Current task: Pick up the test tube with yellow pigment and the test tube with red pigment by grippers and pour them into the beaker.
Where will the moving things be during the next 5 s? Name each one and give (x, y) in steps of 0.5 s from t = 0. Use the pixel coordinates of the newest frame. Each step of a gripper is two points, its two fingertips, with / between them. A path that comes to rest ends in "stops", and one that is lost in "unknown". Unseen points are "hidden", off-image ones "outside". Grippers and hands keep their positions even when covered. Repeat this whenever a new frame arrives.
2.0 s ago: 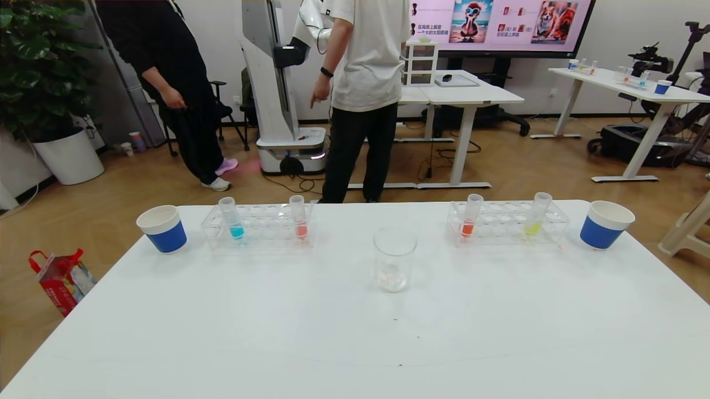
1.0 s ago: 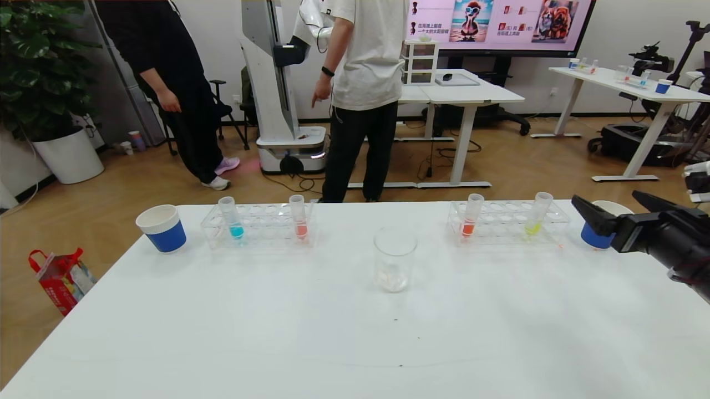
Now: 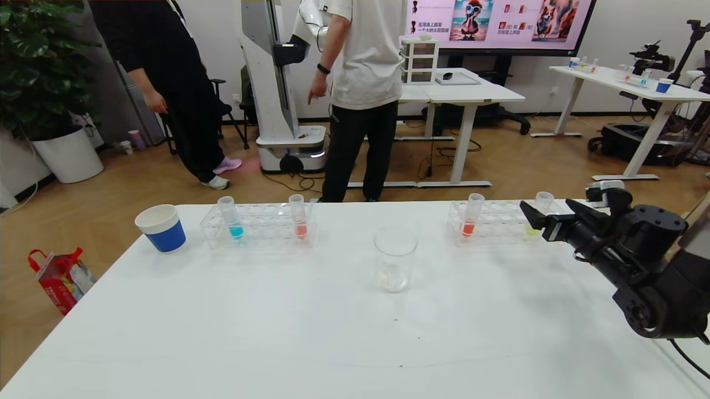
test tube with yellow pigment: (537, 217) (537, 217) (537, 217) (540, 214) (548, 192) (539, 172) (502, 167) (469, 175) (436, 182) (420, 185) (416, 186)
robot's right gripper: (526, 199)/(568, 199) (518, 193)/(558, 193) (530, 193)/(543, 193) (531, 191)/(542, 191) (539, 167)/(550, 166) (535, 150)/(547, 148) (480, 138)/(491, 131) (420, 161)/(429, 148) (404, 174)/(410, 160) (395, 178)/(401, 163) (394, 186)/(398, 173)

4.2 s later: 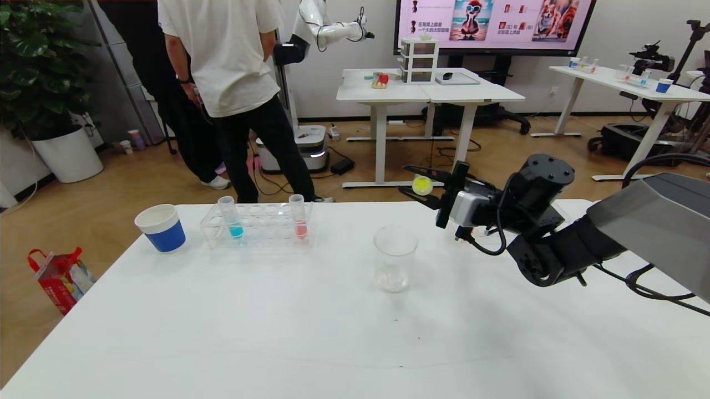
test tube with yellow pigment: (423, 185) (419, 186) (414, 186) (408, 188) (406, 195) (406, 196) (407, 199) (406, 201) (421, 177) (462, 144) (512, 156)
robot's right gripper: (400, 180)/(405, 165) (394, 181)/(399, 167) (393, 184)/(398, 171) (386, 188)/(390, 175) (385, 196)/(389, 183) (383, 198)/(386, 187) (384, 206)/(387, 196) (383, 210)/(385, 200) (393, 176)/(399, 161) (441, 125)/(454, 114) (474, 154)/(486, 151)

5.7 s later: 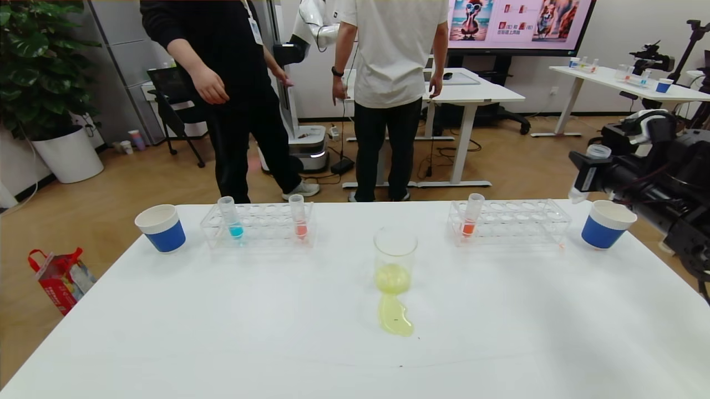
test tube with yellow pigment: (587, 174) (609, 180) (621, 189) (608, 204) (606, 208) (602, 213) (597, 218) stops
robot's right gripper: (575, 149)/(589, 149) (621, 149)/(636, 149) (613, 163)/(628, 163) (601, 179)/(615, 180) (601, 182)/(615, 183) (598, 180)/(618, 181) (582, 176)/(631, 180) (550, 153)/(597, 154) (535, 136)/(587, 134) (651, 93)/outside outside

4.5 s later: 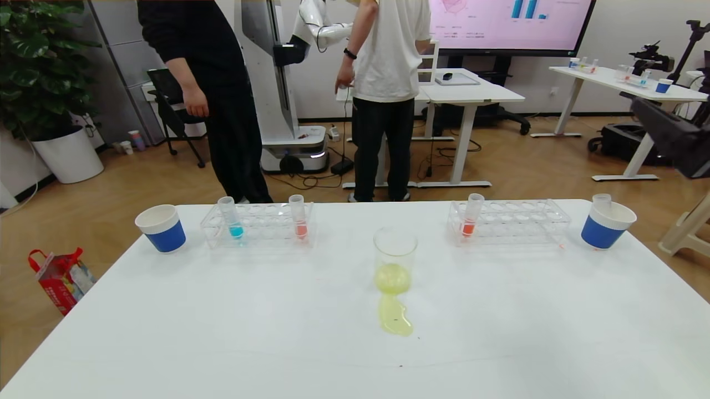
robot's left gripper: outside outside outside outside outside outside outside outside/(63, 329) (100, 219)/(174, 219) (219, 207)/(276, 206) (265, 219)/(315, 219)
robot's right gripper: (639, 95)/(709, 95) outside outside outside outside stops

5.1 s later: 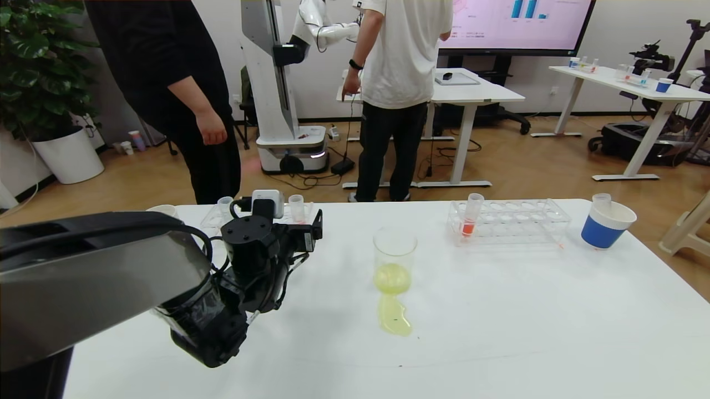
test tube with red pigment: (300, 219) (300, 219) (300, 219) (299, 218) (298, 212) (310, 202) (332, 190) (353, 180) (373, 183) (384, 184) (388, 188)
robot's left gripper: (269, 214)/(318, 214) (274, 205)/(319, 205) (276, 206)/(320, 205) (286, 204)/(310, 204) (292, 203)/(304, 203) (292, 181)/(304, 182) (313, 165)/(325, 168) (358, 163)/(368, 171) (385, 166)/(392, 179) (394, 176)/(398, 189) (401, 182)/(403, 195)

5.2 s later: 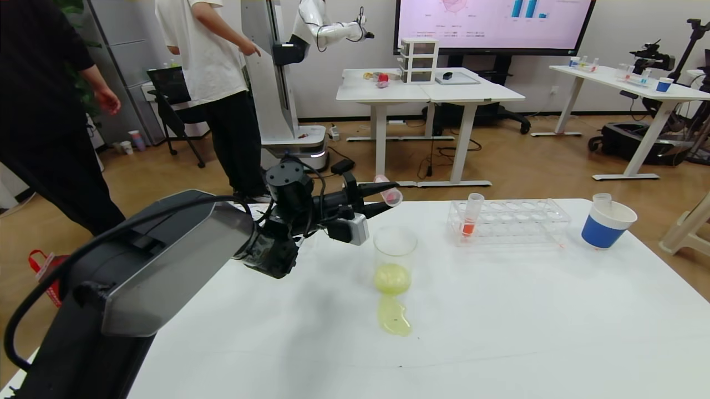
test tube with red pigment: (388, 191) (389, 193) (389, 195) (387, 194) (385, 192) (383, 191) (368, 183) (344, 174) (321, 170) (263, 159) (172, 155)
robot's left gripper: (401, 186)/(402, 199) (403, 192)/(405, 204) (404, 194)/(404, 206) (401, 195)/(401, 206) (400, 196)/(399, 205) (396, 196)/(395, 205) (390, 170)/(392, 182) (347, 134)/(358, 142) (321, 149)/(335, 149) (263, 140)/(276, 139) (157, 141)/(171, 139)

